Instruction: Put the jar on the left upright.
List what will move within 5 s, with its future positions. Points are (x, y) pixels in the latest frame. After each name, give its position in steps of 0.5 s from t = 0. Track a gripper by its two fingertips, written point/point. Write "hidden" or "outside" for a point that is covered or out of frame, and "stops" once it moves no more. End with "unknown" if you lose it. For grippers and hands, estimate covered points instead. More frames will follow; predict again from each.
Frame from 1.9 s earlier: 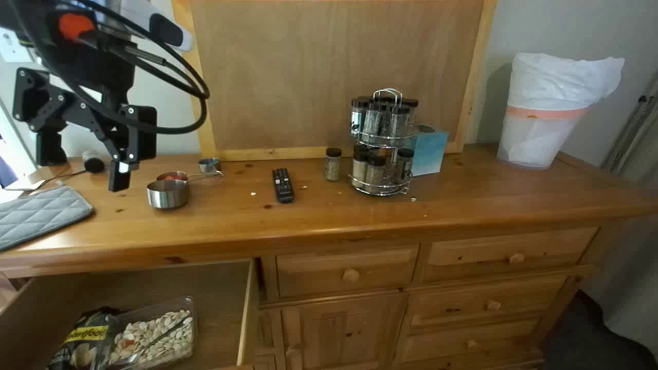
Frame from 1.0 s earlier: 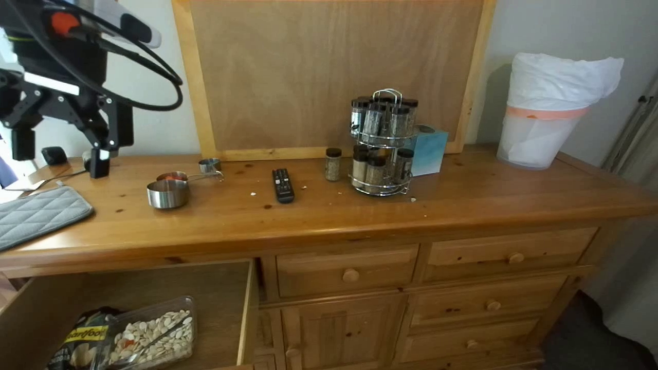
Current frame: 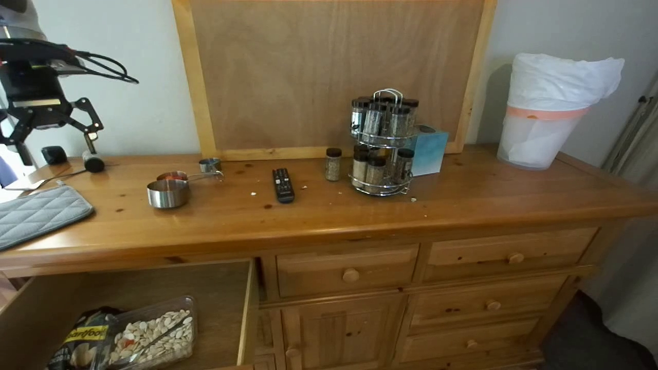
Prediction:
glass spice jar with black lid: (94, 161) (94, 161) (94, 161) (94, 161) (94, 161) (94, 161) (94, 161) (93, 160) (90, 157) (81, 150) (93, 133)
gripper: (95, 153)/(36, 165) (103, 147)/(57, 160) (104, 145)/(58, 159) (109, 149)/(65, 162) (112, 159)/(72, 169) (114, 161)/(76, 170) (116, 159)/(80, 167) (109, 162)/(80, 168) (106, 160)/(87, 163) (93, 152)/(71, 154) (93, 128)/(68, 132)

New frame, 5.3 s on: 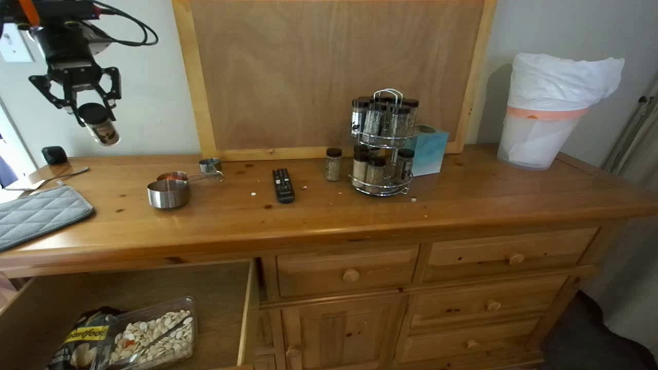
glass spice jar with black lid: (99, 124) (121, 127) (141, 128) (161, 128) (181, 127) (207, 140) (239, 169) (248, 183) stops
gripper: (112, 119)/(86, 124) (159, 121)/(134, 127) (154, 121)/(129, 127) (155, 122)/(130, 128) (175, 117)/(153, 123) (224, 124)/(209, 131) (252, 158)/(241, 166) (254, 174)/(245, 183) (245, 165)/(227, 180) (209, 136)/(176, 149) (181, 89)/(131, 100)

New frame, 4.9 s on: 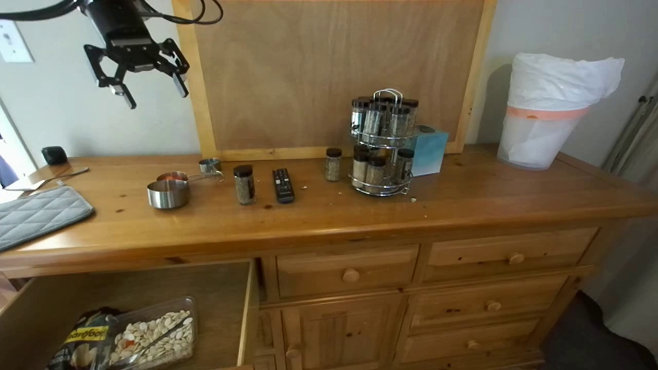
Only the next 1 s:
gripper: (186, 95)/(138, 106) (170, 51)/(112, 68) (167, 29)/(113, 60)

